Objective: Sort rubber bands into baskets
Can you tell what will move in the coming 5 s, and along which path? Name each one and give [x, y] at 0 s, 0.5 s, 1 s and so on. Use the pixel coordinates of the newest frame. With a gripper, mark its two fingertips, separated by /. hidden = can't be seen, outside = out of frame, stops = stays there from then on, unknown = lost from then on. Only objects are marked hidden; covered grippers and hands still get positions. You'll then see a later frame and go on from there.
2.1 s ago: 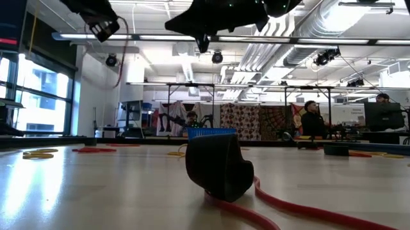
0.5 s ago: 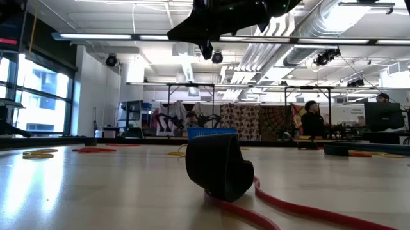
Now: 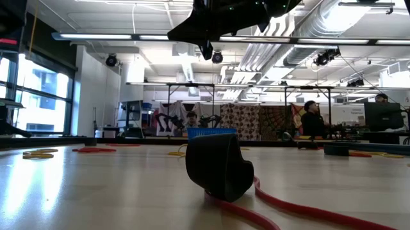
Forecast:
robot's left gripper: outside outside outside [85, 15]/[85, 15] [128, 23]/[128, 23] [141, 35]/[141, 35] [163, 25]/[163, 25] [170, 33]/[170, 33] [166, 49]/[166, 49] [159, 74]/[159, 74] [153, 90]/[153, 90]
robot's right gripper: [170, 36]/[170, 36] [169, 36]/[169, 36] [168, 32]/[168, 32] [175, 45]/[175, 45] [175, 56]/[175, 56] [197, 54]/[197, 54] [201, 55]/[201, 55] [201, 54]/[201, 54] [201, 54]/[201, 54] [210, 68]/[210, 68] [215, 75]/[220, 81]

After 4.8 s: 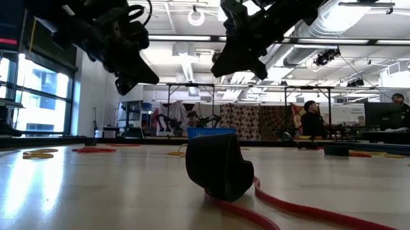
robot's left gripper: [157, 83]/[157, 83] [153, 90]/[153, 90] [153, 90]/[153, 90] [155, 90]/[155, 90] [156, 89]/[156, 89] [156, 89]/[156, 89] [156, 90]/[156, 90] [156, 90]/[156, 90] [160, 88]/[160, 88] stops
robot's right gripper: [214, 73]/[216, 76] [211, 92]/[218, 98] [215, 116]/[222, 121] [214, 131]/[221, 135] [211, 139]/[224, 145] [207, 141]/[218, 146] [211, 150]/[216, 152] [197, 119]/[197, 119] [201, 110]/[201, 110] [214, 117]/[214, 117] [221, 129]/[221, 129]

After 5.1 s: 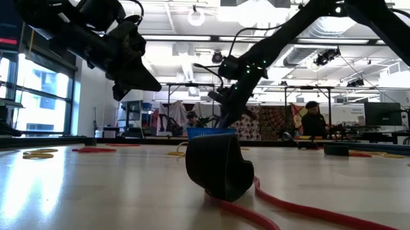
robot's right gripper: [222, 129]/[222, 129] [222, 123]/[222, 123] [213, 126]/[213, 126] [217, 132]/[217, 132] [216, 132]/[219, 133] [217, 130]/[222, 131] [211, 113]/[216, 115] [195, 93]/[195, 93] [181, 85]/[181, 85] [174, 91]/[174, 91] [191, 81]/[191, 81]

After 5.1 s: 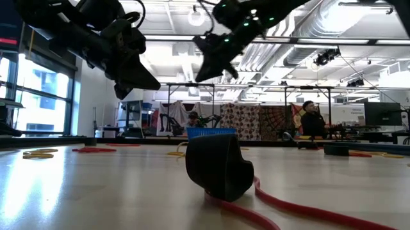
robot's right gripper: [198, 80]/[198, 80] [242, 63]/[242, 63] [308, 73]/[308, 73] [331, 110]/[331, 110] [337, 114]/[340, 115] [337, 115]/[344, 116] [342, 125]/[349, 125] [342, 135]/[354, 135] [337, 148]/[348, 148] [340, 155]/[347, 154] [329, 141]/[329, 141]

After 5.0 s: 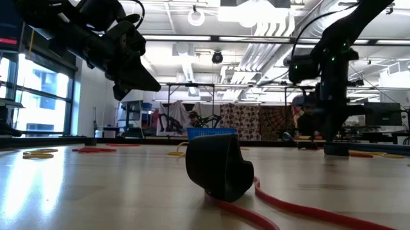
robot's right gripper: [329, 141]/[329, 141] [327, 131]/[330, 132] [332, 137]/[339, 138] [333, 146]/[339, 147] [335, 152]/[340, 153] [340, 146]/[340, 146] [317, 114]/[317, 114] [335, 129]/[338, 129] [338, 140]/[343, 140] [342, 152]/[347, 152] [341, 154]/[342, 154]

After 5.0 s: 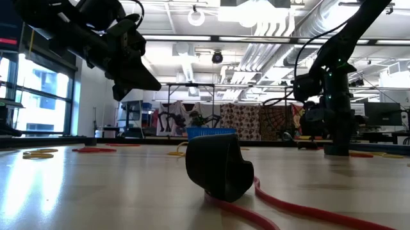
red rubber band: [356, 155] [340, 146] [309, 128] [277, 97] [245, 65] [232, 54] [239, 53] [246, 53] [234, 53] [241, 52] [215, 38]
robot's left gripper: [161, 89]/[161, 89] [160, 89]/[160, 89] [161, 88]/[162, 87] [176, 63]/[178, 57] [186, 40]/[188, 31] [212, 36]/[215, 27] [227, 32]/[233, 16] [239, 33]/[246, 16] [245, 38]/[252, 24] [249, 29]/[250, 29] [227, 19]/[227, 19]
robot's right gripper: [341, 154]/[342, 154] [319, 131]/[319, 131] [296, 104]/[296, 104] [270, 76]/[270, 76] [248, 40]/[248, 40] [242, 25]/[242, 25] [242, 24]/[242, 24] [242, 24]/[242, 24] [242, 22]/[242, 22] [242, 22]/[242, 22] [241, 18]/[243, 27]

